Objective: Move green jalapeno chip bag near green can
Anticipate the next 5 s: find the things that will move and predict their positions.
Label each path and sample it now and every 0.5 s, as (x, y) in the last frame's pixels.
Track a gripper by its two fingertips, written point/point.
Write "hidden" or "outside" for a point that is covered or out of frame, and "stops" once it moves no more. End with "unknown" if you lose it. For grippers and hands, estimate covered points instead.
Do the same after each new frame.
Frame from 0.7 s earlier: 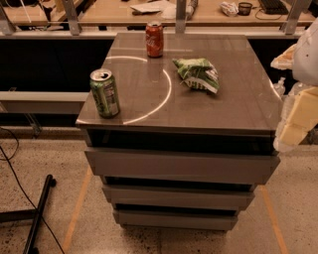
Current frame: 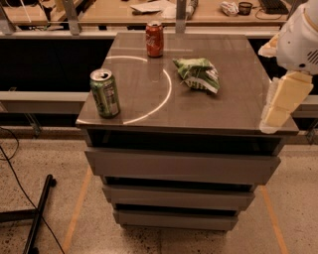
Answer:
green jalapeno chip bag: (198, 74) (198, 74) (198, 74) (197, 75) (196, 75) (193, 75) (186, 75) (178, 74) (171, 73) (160, 78) (153, 82)
robot gripper: (267, 130)/(260, 52) (248, 115)/(246, 46) (229, 101)/(231, 39) (213, 92)/(218, 40) (202, 92)/(207, 53) (194, 91)/(198, 63) (190, 84)/(192, 67) (185, 79)/(186, 68) (179, 76)/(179, 65) (169, 82)/(169, 70) (161, 85)/(161, 74)

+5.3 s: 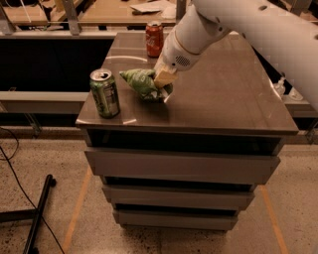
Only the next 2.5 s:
green jalapeno chip bag: (147, 85) (144, 87) (143, 96) (142, 104) stops
green soda can: (105, 93) (105, 93) (105, 93) (99, 99) stops
robot gripper: (156, 87)/(156, 76) (153, 90)/(153, 78) (152, 97)/(151, 68) (153, 107)/(157, 53) (159, 107)/(166, 50) (163, 107)/(173, 49)

